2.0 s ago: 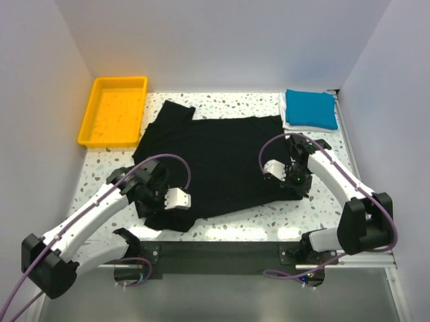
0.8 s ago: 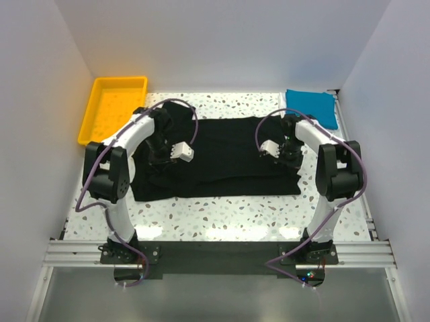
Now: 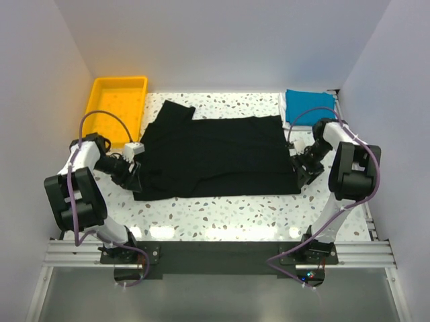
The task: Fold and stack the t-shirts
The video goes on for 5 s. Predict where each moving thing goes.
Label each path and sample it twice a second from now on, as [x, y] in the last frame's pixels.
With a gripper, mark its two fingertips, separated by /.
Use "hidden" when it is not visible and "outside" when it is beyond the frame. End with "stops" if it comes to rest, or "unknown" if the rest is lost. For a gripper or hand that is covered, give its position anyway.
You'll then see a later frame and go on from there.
robot's left gripper: [135, 184]/[142, 189] [134, 189]/[142, 194] [135, 192]/[141, 196] [136, 194]/[136, 194] [132, 192]/[135, 195] [140, 200]/[143, 203] [140, 201]/[140, 201] [130, 196]/[134, 199] [147, 167]/[152, 177] [156, 167]/[160, 178] [158, 167]/[161, 178]
robot's right gripper: [299, 187]/[306, 184] [296, 189]/[303, 187] [294, 189]/[299, 187] [299, 190]/[299, 190] [303, 191]/[303, 191] [303, 192]/[303, 192] [304, 193]/[304, 193] [300, 201]/[303, 199] [297, 173]/[301, 168] [297, 183]/[299, 179] [299, 187]/[300, 187]

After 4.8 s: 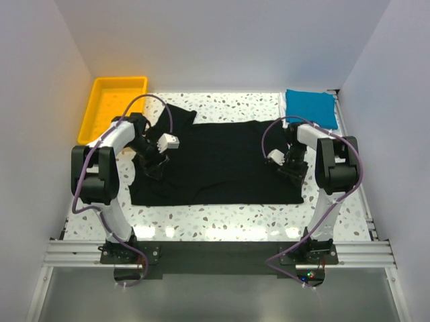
robot's left gripper: [158, 167]/[161, 178] [158, 166]/[162, 177] [160, 171]/[162, 178] [153, 172]/[153, 172] [149, 169]/[149, 169] [150, 167]/[150, 167] [152, 167]/[152, 167] [147, 159]/[152, 165] [151, 175]/[159, 180] [156, 177]/[158, 178] [167, 153]/[168, 153]
robot's right gripper: [298, 189]/[300, 185] [300, 186]/[300, 186] [301, 186]/[301, 186] [302, 181]/[302, 181] [300, 172]/[300, 172] [297, 172]/[297, 172] [296, 172]/[296, 172] [296, 171]/[300, 166] [291, 191]/[296, 187] [286, 183]/[289, 180] [286, 185]/[289, 183]

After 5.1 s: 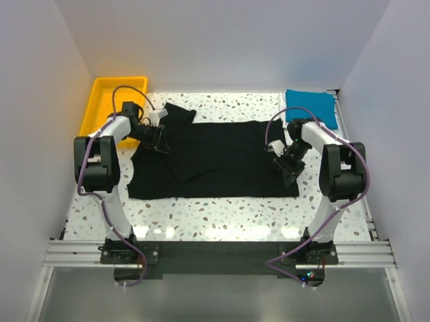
robot's left gripper: [167, 151]/[170, 151] [159, 150]/[165, 154] [176, 174]/[182, 183] [183, 172]/[183, 172] [189, 146]/[196, 155] [144, 146]/[157, 156] [127, 177]/[138, 181] [132, 186]/[141, 189] [133, 189]/[142, 192] stops
robot's right gripper: [287, 187]/[290, 184] [289, 189]/[292, 186] [291, 191]/[294, 188] [294, 192]/[297, 189] [296, 193]/[299, 190] [301, 188]/[307, 186] [295, 190]/[301, 190] [293, 190]/[299, 191] [294, 190]/[301, 191] [295, 189]/[300, 189] [296, 189]/[297, 189]

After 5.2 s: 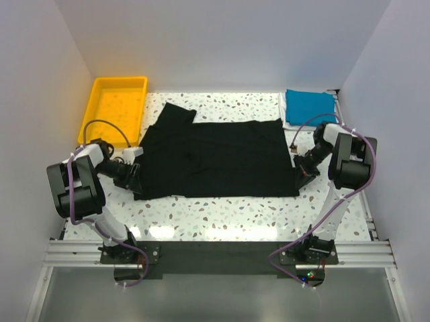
black t-shirt: [212, 158] [212, 158] [212, 158] [212, 158] [211, 159] [211, 161] [211, 163] [211, 163] [213, 169] [214, 174] [214, 174]
robot's left gripper: [138, 190]/[142, 192] [138, 189]/[140, 189] [136, 185]/[141, 187] [140, 186]/[141, 186] [138, 187]/[138, 187] [136, 200]/[136, 200] [133, 198]/[136, 200] [146, 186]/[148, 188] [145, 191]/[146, 193] [143, 130]/[153, 141] [142, 83]/[160, 96]
robot's right gripper: [296, 189]/[296, 189] [297, 187]/[297, 187] [297, 185]/[297, 185] [297, 185]/[297, 185] [299, 183]/[299, 183] [303, 191]/[303, 191] [303, 188]/[306, 187] [286, 179]/[288, 179] [289, 201]/[291, 200] [287, 151]/[291, 148] [286, 145]/[293, 144]

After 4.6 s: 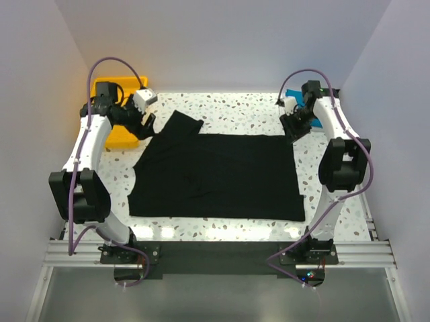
black t-shirt: [214, 174] [214, 174] [214, 174] [214, 174] [214, 174] [214, 174] [215, 173] [215, 175] [216, 184] [216, 189] [216, 189]
robot's left gripper: [143, 121]/[155, 134] [145, 81]/[163, 94] [157, 97]/[174, 107] [158, 114]/[175, 121] [167, 120]/[175, 124] [174, 121]/[174, 121] [172, 110]/[172, 110] [163, 119]/[163, 119] [156, 155]/[156, 155] [153, 183]/[153, 183] [151, 169]/[151, 169]
robot's right gripper: [287, 145]/[292, 142] [286, 145]/[293, 143] [287, 139]/[292, 138] [289, 138]/[289, 138] [289, 138]/[289, 138] [288, 138]/[288, 138] [292, 135]/[292, 135] [298, 138]/[298, 138] [297, 158]/[297, 158] [297, 170]/[297, 170] [298, 169]/[298, 169]

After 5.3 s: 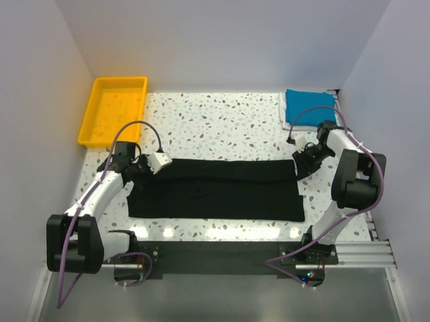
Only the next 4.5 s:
robot's left gripper: [149, 177]/[150, 179] [148, 161]/[155, 173] [147, 162]/[157, 172] [148, 171]/[153, 174] [151, 191]/[151, 191] [144, 181]/[149, 188] [143, 176]/[151, 179] [145, 178]/[152, 179] [142, 173]/[151, 175] [147, 173]/[150, 174]
robot's right gripper: [298, 179]/[300, 177] [299, 166]/[304, 161] [285, 180]/[289, 176] [286, 180]/[291, 177] [272, 167]/[277, 163] [212, 155]/[217, 151] [182, 168]/[188, 165] [181, 167]/[182, 166] [183, 172]/[183, 172] [185, 182]/[185, 182]

